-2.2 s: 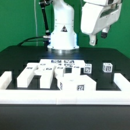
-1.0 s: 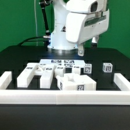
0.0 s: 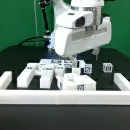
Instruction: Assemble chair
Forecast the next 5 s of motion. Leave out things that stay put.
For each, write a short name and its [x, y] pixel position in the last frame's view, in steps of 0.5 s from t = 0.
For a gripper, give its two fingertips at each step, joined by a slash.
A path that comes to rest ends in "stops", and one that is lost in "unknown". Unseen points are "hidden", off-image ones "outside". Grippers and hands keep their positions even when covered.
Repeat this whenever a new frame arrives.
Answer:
white chair seat: [76, 83] [76, 83] [76, 83] [76, 83] [75, 83] [77, 83] [83, 83] [92, 84] [97, 85] stops
gripper: [77, 66]/[91, 61] [73, 70]/[90, 66] [76, 79]/[94, 75] [81, 81]/[91, 78] [86, 80]/[87, 79] [86, 80]/[87, 79] [94, 80]/[95, 80] [104, 82]/[105, 82] [110, 83]/[111, 83] [105, 84]/[116, 82] [97, 75]/[116, 72]

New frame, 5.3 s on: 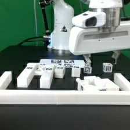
gripper: [92, 67]/[111, 64] [86, 64]/[105, 61] [71, 63]/[90, 61] [67, 63]/[87, 61] [67, 64]/[86, 61] [67, 66]/[86, 63] [67, 66]/[86, 64] [69, 67]/[88, 66] [68, 68]/[87, 67] [69, 70]/[87, 69] [69, 72]/[87, 71]

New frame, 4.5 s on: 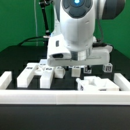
white chair leg: [76, 71] [76, 71] [76, 71] [77, 71] [78, 69] [82, 57] [84, 55] [84, 54] [91, 52] [98, 55] [102, 55]
gripper: [69, 70]/[87, 69] [69, 72]/[87, 71] [68, 73]/[86, 72] [72, 73]/[82, 72] [73, 72]/[81, 71] [77, 59]/[86, 58] [79, 57]/[88, 56] [79, 54]/[89, 53] [85, 49]/[95, 49] [92, 49]/[102, 48] [98, 49]/[108, 48]

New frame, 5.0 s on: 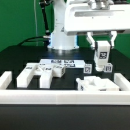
white chair leg: [102, 55] [108, 60] [110, 64] [114, 66] [115, 67] [115, 71] [114, 74] stops
gripper: [98, 49]/[108, 48] [104, 53]/[114, 52] [106, 58]/[116, 58] [109, 61]/[119, 60] [111, 61]/[121, 60] [110, 64]/[120, 64] [109, 68]/[119, 67] [110, 68]/[120, 67] [105, 70]/[124, 69] [103, 70]/[124, 68] [106, 59]/[127, 58]

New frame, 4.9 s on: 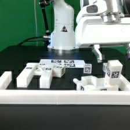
white chair seat: [96, 85] [96, 85] [96, 85] [96, 85] [96, 85] [99, 85] [101, 84] [106, 85] [108, 85] stops
white chair leg: [114, 74] [114, 74] [114, 74] [114, 74] [114, 74] [114, 74] [115, 73] [118, 74] [121, 75] stops
gripper: [105, 61]/[126, 60] [106, 60]/[127, 59] [106, 63]/[128, 60] [105, 67]/[126, 64] [104, 69]/[122, 66] [108, 68]/[118, 66] [109, 67]/[120, 67] [112, 67]/[122, 68] [117, 66]/[126, 68] [117, 66]/[128, 69] [114, 65]/outside

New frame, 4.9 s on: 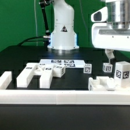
gripper: [115, 65]/outside [113, 66]/outside [112, 68]/outside [112, 70]/outside [118, 69]/[128, 68] [118, 68]/[129, 68] [118, 68]/[127, 70] [119, 68]/[126, 70] [121, 68]/[125, 71] [119, 67]/outside [115, 68]/outside

